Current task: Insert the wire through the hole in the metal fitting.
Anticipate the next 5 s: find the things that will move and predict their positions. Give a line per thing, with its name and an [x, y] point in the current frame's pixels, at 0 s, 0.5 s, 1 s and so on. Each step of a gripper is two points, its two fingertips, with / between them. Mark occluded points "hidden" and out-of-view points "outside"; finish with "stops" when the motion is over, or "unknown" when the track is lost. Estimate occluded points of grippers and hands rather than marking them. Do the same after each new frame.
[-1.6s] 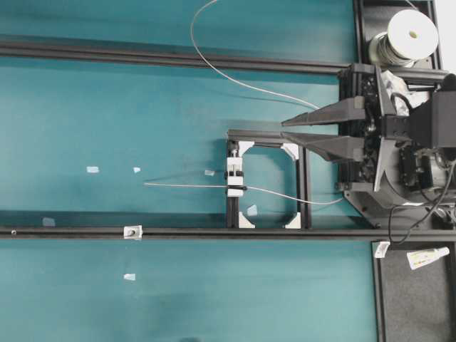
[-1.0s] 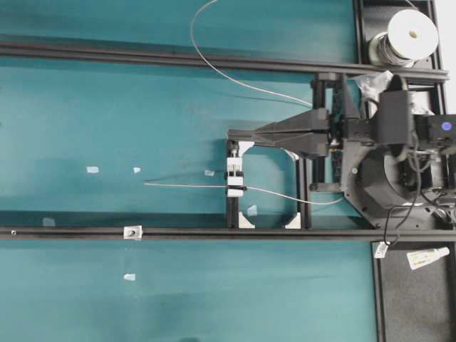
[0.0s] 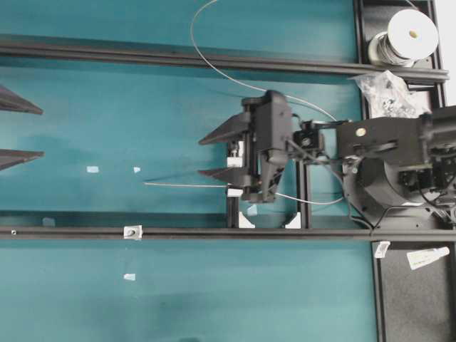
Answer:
robot's left gripper: [44, 110]/[44, 158] [44, 110]/[45, 159] [44, 111]/[45, 159] [44, 111]/[44, 159] [44, 111]/[44, 160] [43, 112]/[43, 160] [43, 112]/[43, 160] [43, 112]/[43, 160] [41, 107]/[41, 156] [31, 101]/[31, 152] [37, 127]/[31, 178]
robot's right gripper: [203, 174]/[205, 142] [192, 185]/[195, 154] [189, 189]/[192, 159] [183, 193]/[187, 167] [178, 192]/[181, 171] [178, 189]/[181, 175] [181, 182]/[181, 181] [180, 182]/[180, 181] [185, 176]/[185, 175] [186, 174]/[187, 173] [186, 200]/[186, 198]

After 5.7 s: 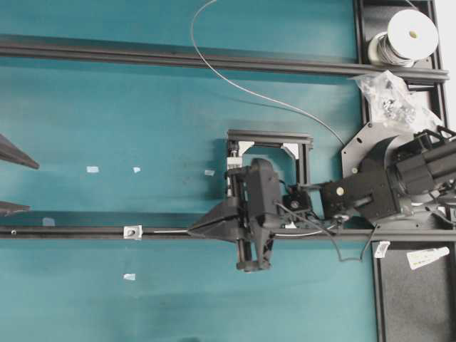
thin silver wire: [264, 145] [263, 146] [263, 146] [263, 146] [262, 146] [262, 146] [261, 146] [260, 147] [258, 147] [257, 147] [254, 148]
robot's left gripper: [40, 162]/[29, 211] [55, 181]/[43, 227] [57, 189]/[44, 235] [65, 193]/[52, 239] [67, 195]/[54, 238] [68, 195]/[55, 238] [69, 195]/[56, 239] [71, 196]/[58, 240] stops
robot's right gripper: [195, 231]/[195, 230] [196, 233]/[196, 232] [194, 231]/[194, 230] [194, 231]/[194, 230] [194, 231]/[194, 230] [192, 231]/[192, 230] [188, 233]/[189, 232] [185, 233]/[185, 232] [184, 233]/[184, 232] [179, 233]/[180, 232] [172, 230]/[172, 229]

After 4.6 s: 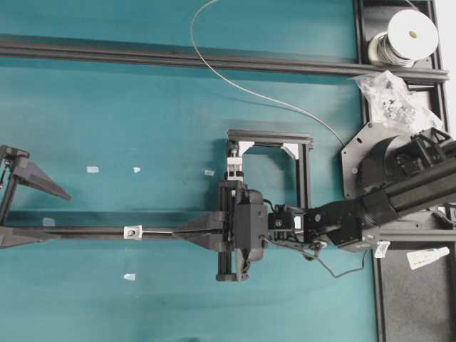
thin silver wire: [257, 148] [253, 148] [249, 149] [245, 150] [244, 150] [244, 150] [244, 150] [244, 150] [244, 150] [244, 150] [235, 153]
robot's left gripper: [71, 196]/[58, 240] [73, 197]/[60, 241] [91, 201]/[80, 243] [106, 198]/[98, 240] [119, 198]/[112, 240] [119, 198]/[113, 239] [123, 200]/[118, 240] [123, 214]/[122, 227] [123, 221]/[123, 221] [121, 220]/[121, 220] [104, 216]/[104, 216]
robot's right gripper: [179, 233]/[179, 232] [170, 229]/[170, 228] [159, 229]/[159, 228] [152, 229]/[152, 228] [152, 229]/[152, 228] [152, 229]/[152, 228] [152, 229]/[152, 228] [152, 229]/[152, 228] [152, 230]/[152, 228] [149, 236]/[150, 226] [149, 260]/[154, 212]

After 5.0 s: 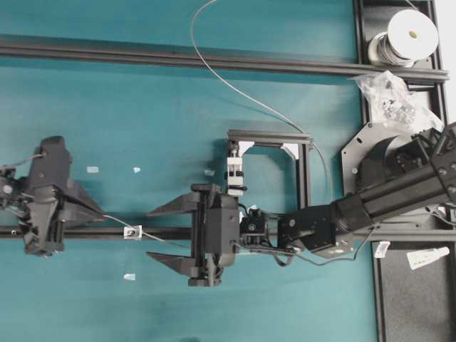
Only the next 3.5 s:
thin silver wire: [235, 153] [221, 154] [212, 153] [217, 154] stops
robot's left gripper: [105, 216]/[105, 216] [67, 209]/[67, 209] [42, 210]/[42, 210] [45, 199]/[42, 223] [49, 181]/[42, 228] [36, 163]/[29, 212] [34, 162]/[26, 211] [34, 158]/[27, 206]
robot's right gripper: [149, 260]/[154, 212] [150, 260]/[155, 213] [150, 260]/[155, 213] [151, 260]/[155, 213] [157, 257]/[161, 209] [171, 243]/[175, 194] [174, 239]/[179, 191] [179, 237]/[183, 190]

